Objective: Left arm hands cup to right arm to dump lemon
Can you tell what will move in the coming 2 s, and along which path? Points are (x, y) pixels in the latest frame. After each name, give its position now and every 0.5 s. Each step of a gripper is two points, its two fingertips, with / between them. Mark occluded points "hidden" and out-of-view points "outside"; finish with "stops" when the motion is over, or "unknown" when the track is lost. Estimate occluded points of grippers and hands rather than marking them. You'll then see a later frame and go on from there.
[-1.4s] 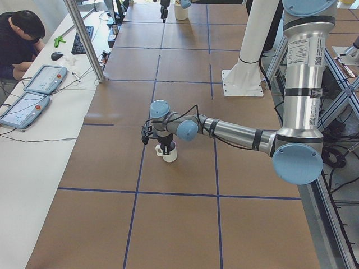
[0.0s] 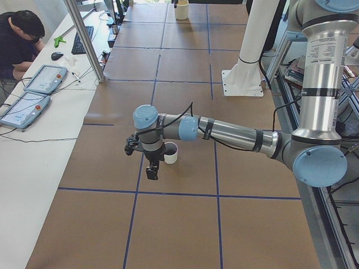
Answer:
robot's left gripper: (156, 179)/(162, 162) (166, 189)/(170, 170) (169, 192)/(172, 172) stops
robot's right gripper: (179, 12)/(176, 8) (185, 4)/(183, 0) stops

